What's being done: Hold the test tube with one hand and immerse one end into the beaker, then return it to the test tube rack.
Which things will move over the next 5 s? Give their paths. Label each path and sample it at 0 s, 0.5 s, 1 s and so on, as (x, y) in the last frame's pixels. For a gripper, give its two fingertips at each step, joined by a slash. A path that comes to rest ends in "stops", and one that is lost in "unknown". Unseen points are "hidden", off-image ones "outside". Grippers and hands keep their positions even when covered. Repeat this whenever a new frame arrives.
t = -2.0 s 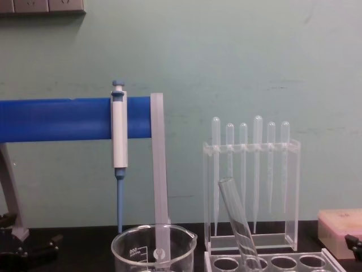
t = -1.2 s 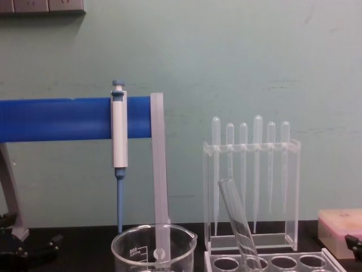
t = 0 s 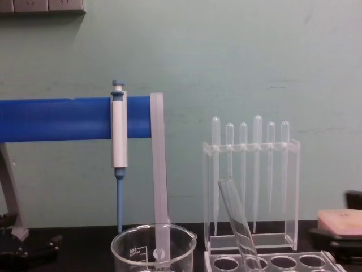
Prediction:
glass test tube: (247, 249) (247, 249) (247, 249) (247, 249) (249, 246) (259, 208) (269, 170) (270, 156) (270, 156) (270, 157) (251, 148)
robot's right gripper: (322, 241)/(353, 201) (222, 225)/(255, 191) (209, 229)/(242, 196) (212, 222)/(238, 199) (219, 210)/(229, 201) (227, 190)/(235, 184) (250, 123)/(258, 120) (252, 106)/(261, 104) stops

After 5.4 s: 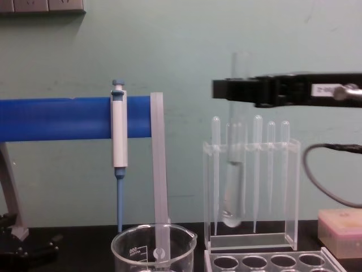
glass test tube: (236, 140) (174, 141) (156, 173) (152, 209) (154, 232) (156, 238) stops
robot's right gripper: (220, 90)/(229, 88) (150, 89)/(160, 87) (135, 122)/(146, 119) (129, 168)/(140, 163) (135, 187)/(145, 182) (136, 193)/(146, 188) stops

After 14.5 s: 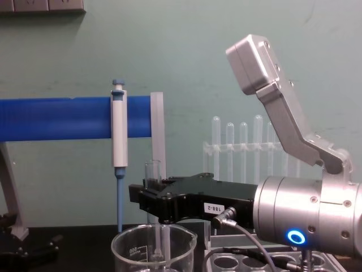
glass test tube: (156, 238) (156, 238) (156, 238) (156, 235) (148, 188) (153, 139) (206, 132) (249, 161) (257, 184) (261, 196) (264, 212)
robot's right gripper: (136, 193)/(146, 187) (136, 193)/(146, 187) (136, 193)/(146, 187) (136, 190)/(146, 185) (127, 140)/(137, 135) (133, 90)/(144, 87) (192, 81)/(202, 78) (230, 120)/(239, 116) (237, 137)/(246, 132) (241, 149)/(250, 145) (243, 166)/(252, 162)

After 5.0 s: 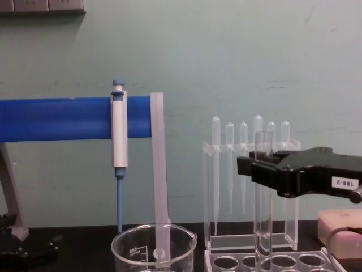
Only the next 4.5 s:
glass test tube: (264, 212) (263, 224) (263, 235) (265, 244) (268, 249) (272, 249) stops
robot's right gripper: (243, 166)/(252, 162) (242, 180)/(251, 175) (243, 190)/(252, 185) (246, 201)/(256, 195) (244, 183)/(272, 168) (295, 141)/(336, 127) (357, 161)/outside (352, 214)/outside (352, 233)/outside (353, 236)/outside

